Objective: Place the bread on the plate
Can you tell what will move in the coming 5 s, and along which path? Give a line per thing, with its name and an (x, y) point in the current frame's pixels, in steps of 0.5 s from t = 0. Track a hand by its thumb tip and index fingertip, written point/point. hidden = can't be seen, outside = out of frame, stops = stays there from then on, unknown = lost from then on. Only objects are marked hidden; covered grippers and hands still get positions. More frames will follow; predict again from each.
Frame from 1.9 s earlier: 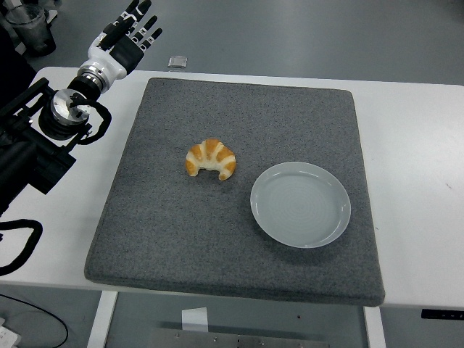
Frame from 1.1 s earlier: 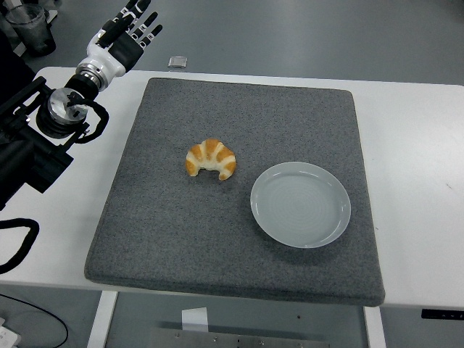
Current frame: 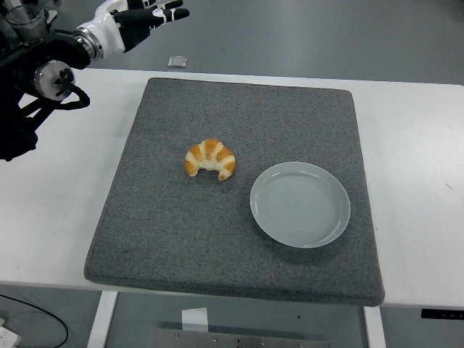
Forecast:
five-fingered robot hand: (188, 12)/(170, 0) (180, 8)/(177, 0) (201, 47)/(204, 1) (217, 110)/(241, 59) (206, 130)/(236, 81) (195, 159)/(228, 113) (202, 166)/(233, 120) (206, 168)/(235, 123) (215, 170)/(243, 126) (215, 174)/(242, 130) (219, 177)/(247, 134)

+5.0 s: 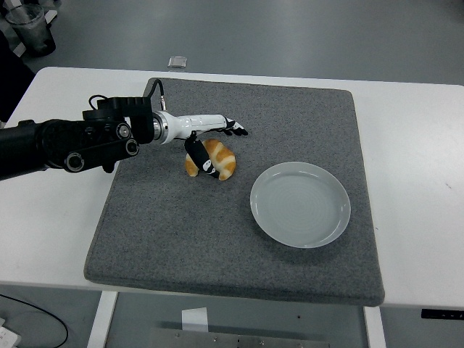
croissant: (211, 158) (212, 159) (213, 157) (213, 157) (214, 150) (222, 125) (246, 81) (292, 79) (332, 128) (326, 169) (305, 188)
five-fingered robot hand: (219, 177)/(247, 133) (222, 176)/(249, 142) (225, 168)/(245, 146) (223, 167)/(242, 146) (225, 158)/(241, 143) (234, 132)/(249, 120) (258, 88)/(275, 75) (304, 88)/(324, 75) (344, 139)/(366, 129) (337, 180)/(357, 172) (316, 198)/(334, 192)

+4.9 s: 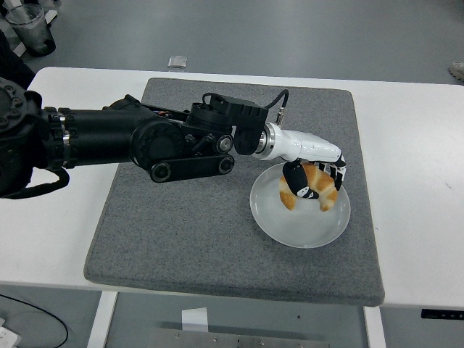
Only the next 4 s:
croissant: (308, 186) (298, 195) stops
five-fingered robot hand: (318, 196)/(337, 190) (308, 205)/(326, 200) (305, 209)/(323, 204) (300, 213)/(334, 195) (303, 209)/(350, 177) (324, 157)/(361, 107) (339, 99)/(357, 35) outside (156, 4)/(149, 0)

